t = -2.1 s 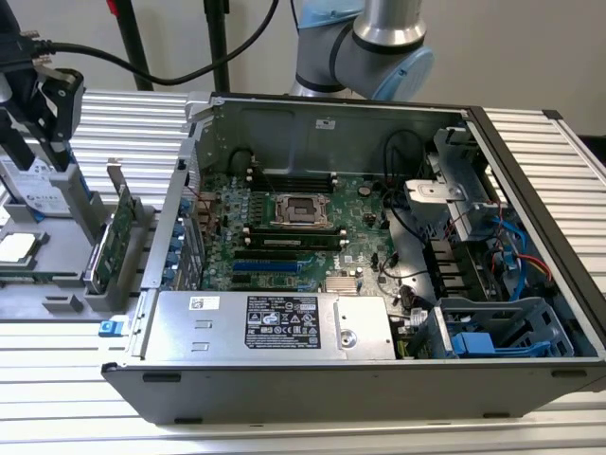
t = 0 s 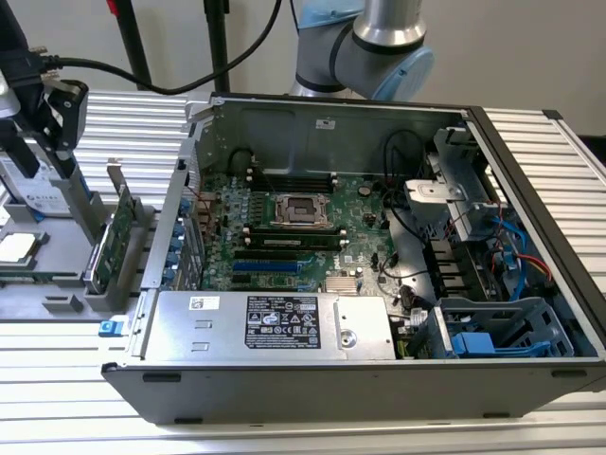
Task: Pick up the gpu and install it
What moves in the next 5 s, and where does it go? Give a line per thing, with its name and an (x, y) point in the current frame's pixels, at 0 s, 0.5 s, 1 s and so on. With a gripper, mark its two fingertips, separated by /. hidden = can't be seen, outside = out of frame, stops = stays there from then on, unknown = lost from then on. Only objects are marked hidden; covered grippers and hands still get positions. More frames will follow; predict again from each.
black two-finger gripper: (31, 175)/(66, 176) (35, 177)/(70, 178) (38, 179)/(73, 180) (40, 181)/(75, 182) (43, 182)/(78, 183) (45, 183)/(80, 183) (47, 184)/(81, 185) (48, 185)/(82, 186) stops

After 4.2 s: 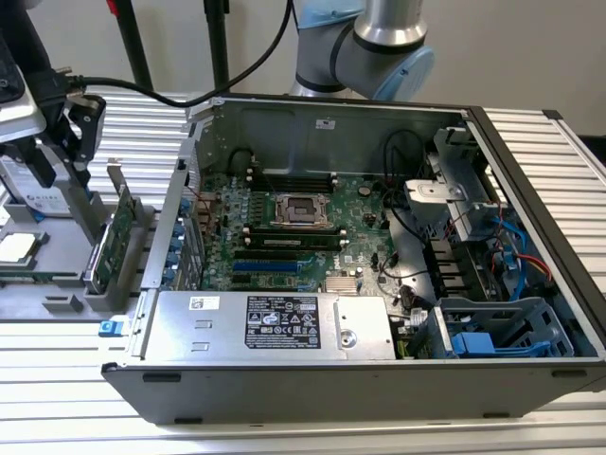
black two-finger gripper: (48, 186)/(83, 187) (49, 187)/(84, 188) (50, 189)/(85, 190) (51, 191)/(85, 191) (52, 191)/(86, 192) (52, 193)/(87, 193) (53, 194)/(87, 195) (55, 197)/(89, 197) (57, 200)/(90, 200) stops

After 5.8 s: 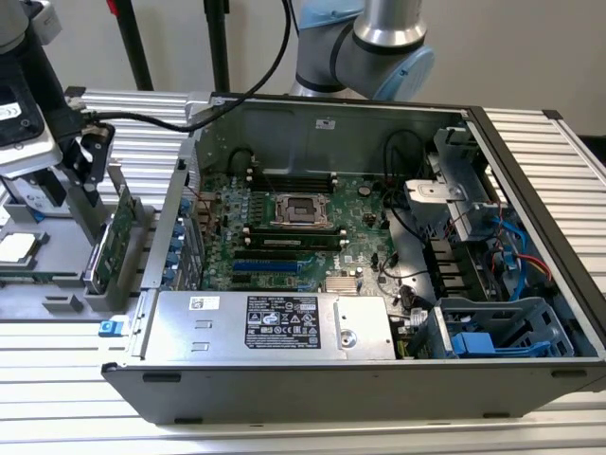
black two-finger gripper: (59, 205)/(93, 205) (60, 207)/(94, 207) (61, 209)/(95, 209) (62, 210)/(95, 210) (63, 212)/(97, 212) (65, 215)/(98, 215) (66, 217)/(99, 217) (67, 218)/(99, 218) (68, 220)/(100, 220) stops

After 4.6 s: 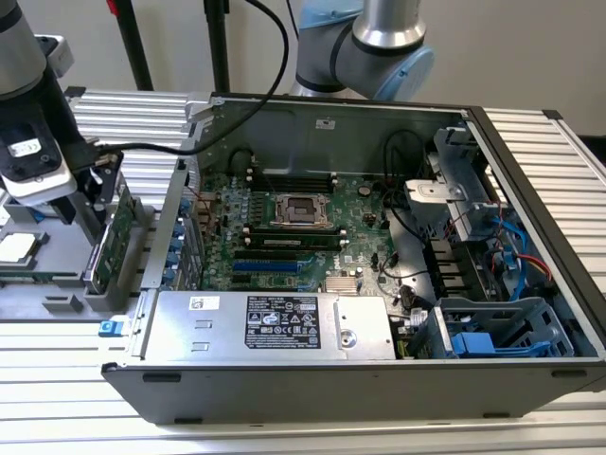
black two-finger gripper: (69, 223)/(101, 223) (69, 223)/(102, 223) (70, 224)/(102, 224) (70, 225)/(102, 225) (71, 225)/(103, 225) (72, 227)/(104, 227) (73, 229)/(104, 229) (74, 230)/(105, 230) stops

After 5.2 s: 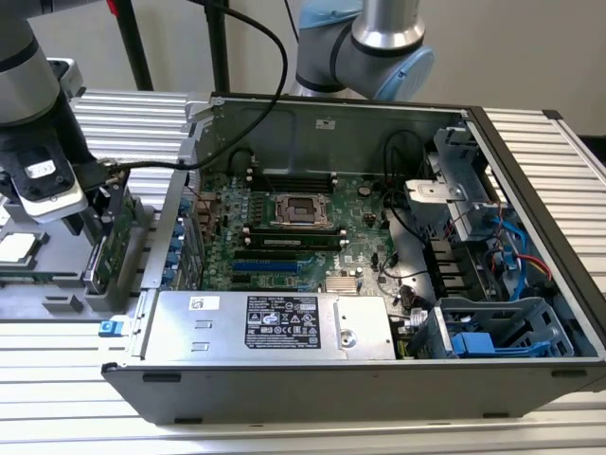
black two-finger gripper: (77, 234)/(108, 234) (78, 235)/(109, 235) (79, 235)/(110, 235) (81, 235)/(111, 235) (82, 235)/(112, 235) (83, 236)/(114, 236) (85, 237)/(115, 237) (86, 239)/(116, 239) (87, 240)/(116, 240) stops

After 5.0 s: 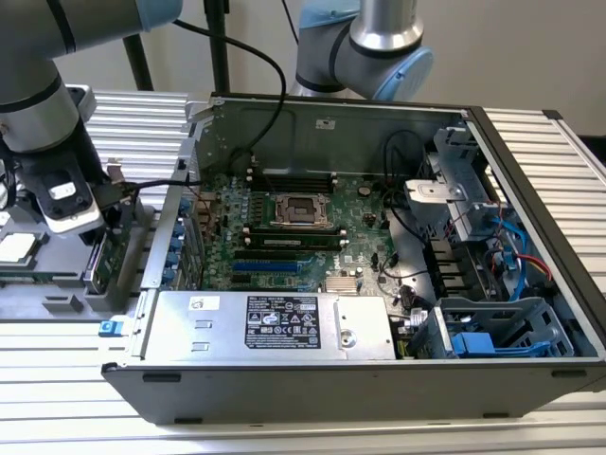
black two-finger gripper: (89, 244)/(118, 244) (90, 246)/(120, 246) (91, 247)/(121, 247) (92, 248)/(121, 248) (92, 248)/(121, 248) (93, 249)/(121, 249) (95, 250)/(118, 250) (100, 250)/(114, 250) stops

